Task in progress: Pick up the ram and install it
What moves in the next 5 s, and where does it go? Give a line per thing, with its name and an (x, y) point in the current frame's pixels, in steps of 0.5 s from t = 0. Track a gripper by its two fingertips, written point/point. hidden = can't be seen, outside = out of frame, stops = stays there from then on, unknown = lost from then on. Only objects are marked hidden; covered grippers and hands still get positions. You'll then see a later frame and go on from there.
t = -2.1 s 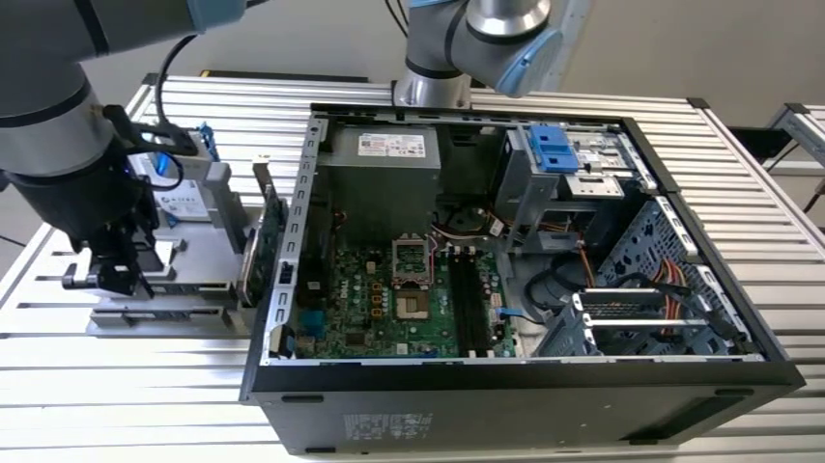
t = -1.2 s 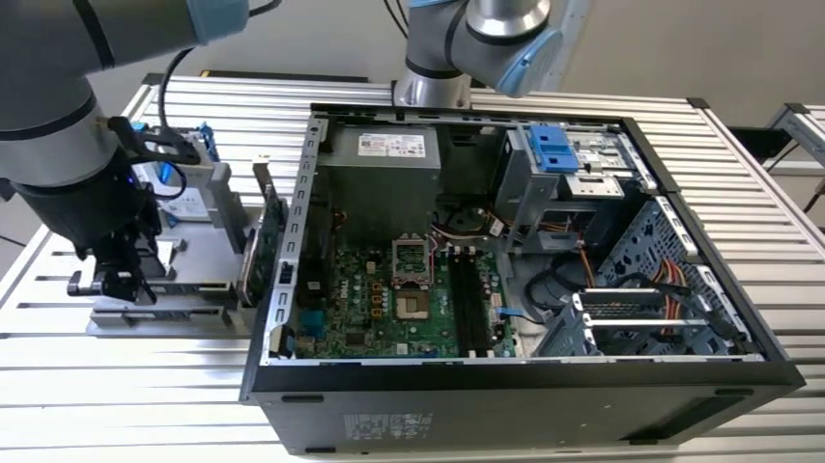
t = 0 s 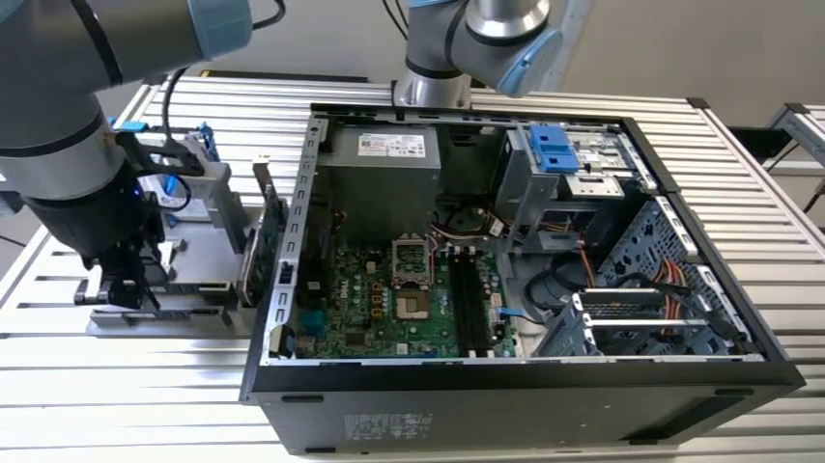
gripper: (160, 258)/(137, 325) (161, 261)/(139, 328) (163, 264)/(140, 331) (164, 266)/(142, 333) (165, 268)/(144, 335) (167, 271)/(146, 337) (168, 273)/(147, 339) (169, 274)/(149, 340) (171, 276)/(151, 341) (171, 276)/(151, 341) (165, 311)/(164, 314)

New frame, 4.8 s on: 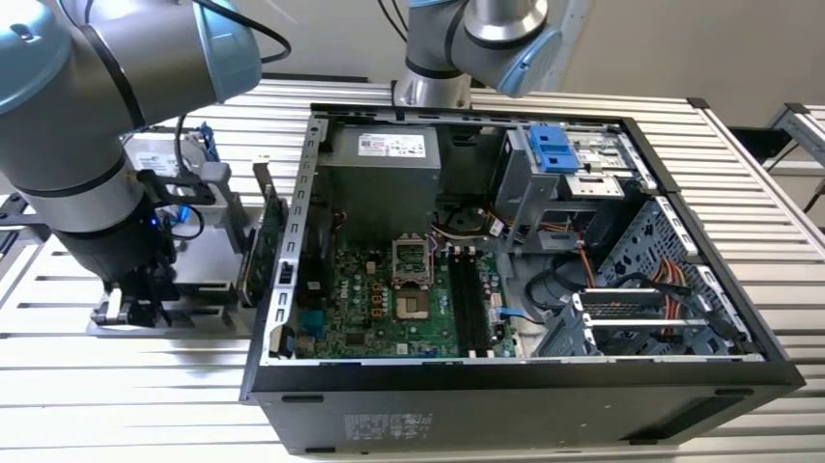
gripper: (171, 276)/(151, 341) (165, 313)/(165, 313) (165, 313)/(165, 313) (165, 313)/(165, 313) (165, 313)/(165, 313) (165, 313)/(165, 313) (164, 312)/(164, 312) (163, 310)/(163, 310) stops

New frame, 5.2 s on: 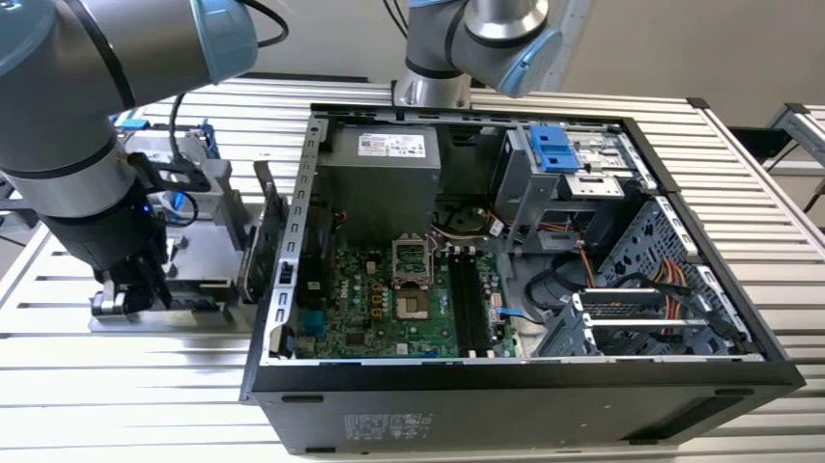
RAM stick: (153, 304) (152, 302) (151, 300) (149, 298) (148, 296) (147, 294) stops
gripper: (159, 305)/(159, 305) (158, 303)/(158, 303) (157, 301)/(157, 301) (156, 299)/(156, 299) (154, 297)/(154, 297) (153, 295)/(153, 295) stops

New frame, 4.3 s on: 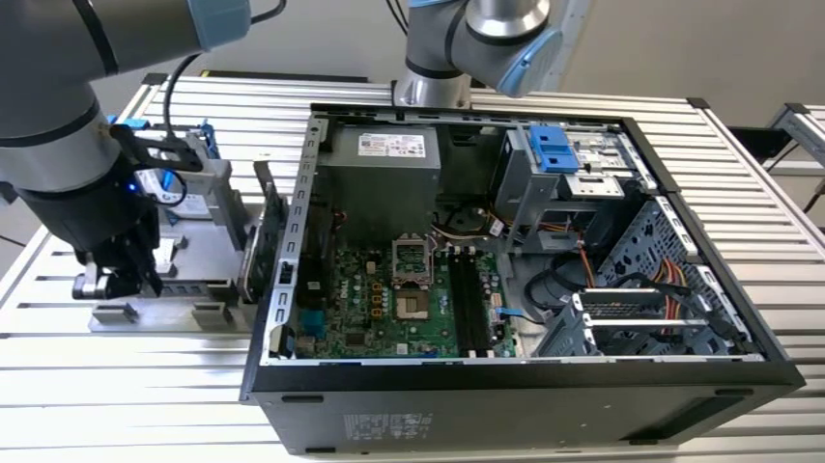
RAM stick: (143, 291) (143, 290) (142, 289) (142, 288) (141, 287) (140, 285) (138, 284) (136, 281) (133, 278) (131, 274) (129, 271)
gripper: (150, 291)/(150, 291) (150, 291)/(150, 291) (149, 290)/(149, 290) (149, 289)/(149, 289) (148, 288)/(148, 288) (147, 287)/(147, 287) (145, 285)/(145, 285) (144, 282)/(144, 282) (141, 279)/(141, 279) (139, 276)/(139, 276) (136, 272)/(136, 272)

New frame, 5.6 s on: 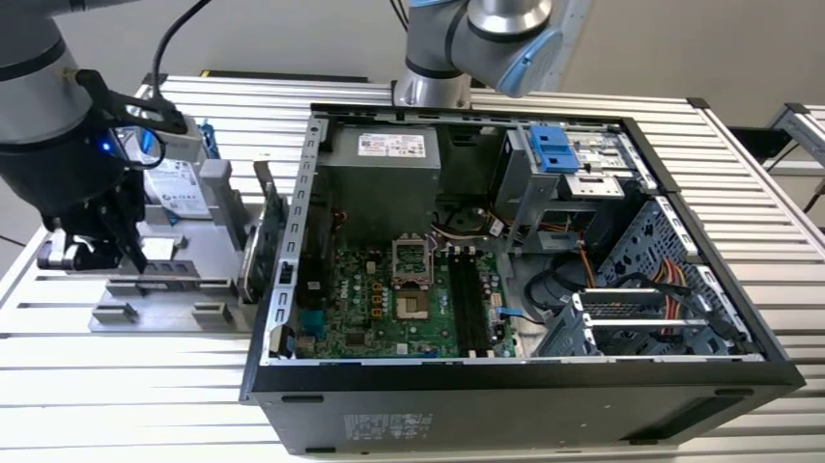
RAM stick: (126, 268) (124, 264) (122, 261) (119, 258) (118, 254) (116, 251) (114, 249) (111, 246) (109, 242) (107, 238) (104, 235)
gripper: (133, 267)/(133, 267) (131, 264)/(131, 264) (129, 260)/(129, 260) (126, 257)/(126, 257) (124, 254)/(124, 254) (122, 251)/(122, 251) (120, 248)/(120, 248) (118, 245)/(118, 245) (115, 241)/(115, 241) (112, 237)/(112, 237) (110, 234)/(110, 234)

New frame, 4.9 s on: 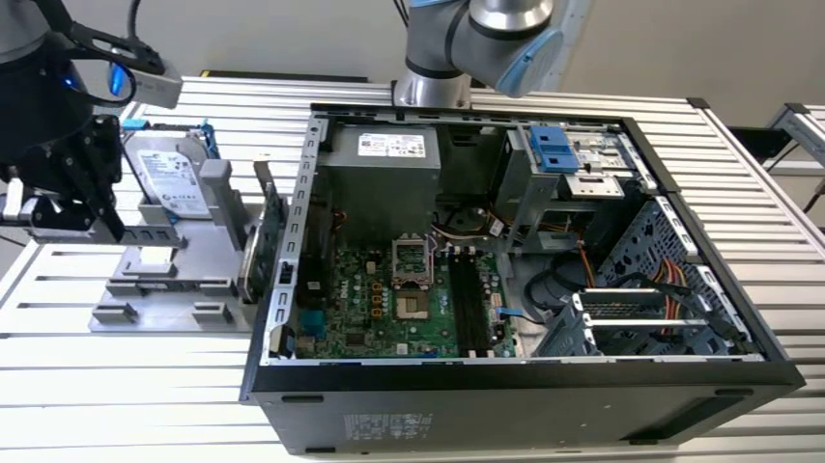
RAM stick: (104, 235) (102, 231) (99, 228) (96, 224) (93, 219) (90, 215) (88, 212) stops
gripper: (110, 234)/(110, 234) (108, 230)/(108, 230) (105, 226)/(105, 226) (102, 222)/(102, 222) (99, 218)/(99, 218) (96, 213)/(96, 213) (93, 210)/(93, 210) stops

